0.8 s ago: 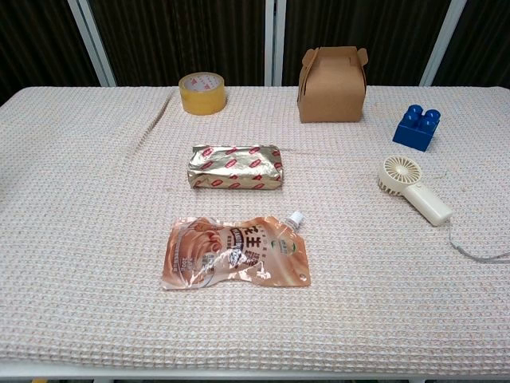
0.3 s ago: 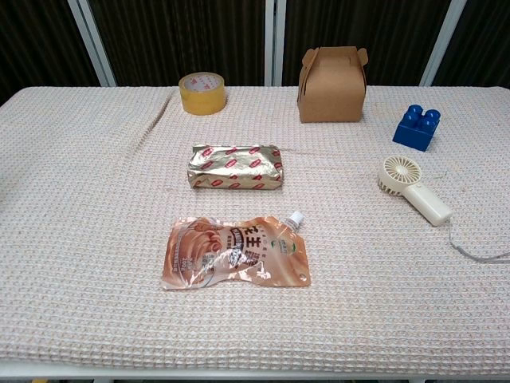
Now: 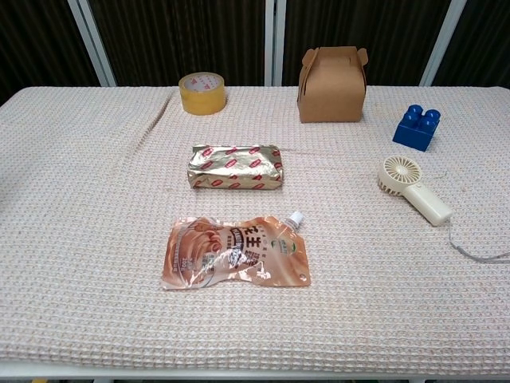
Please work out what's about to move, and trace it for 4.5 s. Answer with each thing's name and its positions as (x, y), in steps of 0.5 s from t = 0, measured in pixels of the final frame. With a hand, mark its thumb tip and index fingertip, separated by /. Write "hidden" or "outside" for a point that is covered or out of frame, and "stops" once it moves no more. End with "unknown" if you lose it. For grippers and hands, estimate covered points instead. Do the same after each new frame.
right robot hand: outside outside (508, 176)/(476, 140) (477, 211)/(433, 182) (465, 211)/(422, 184) (462, 211)/(418, 183) (463, 218)/(419, 185) outside outside outside

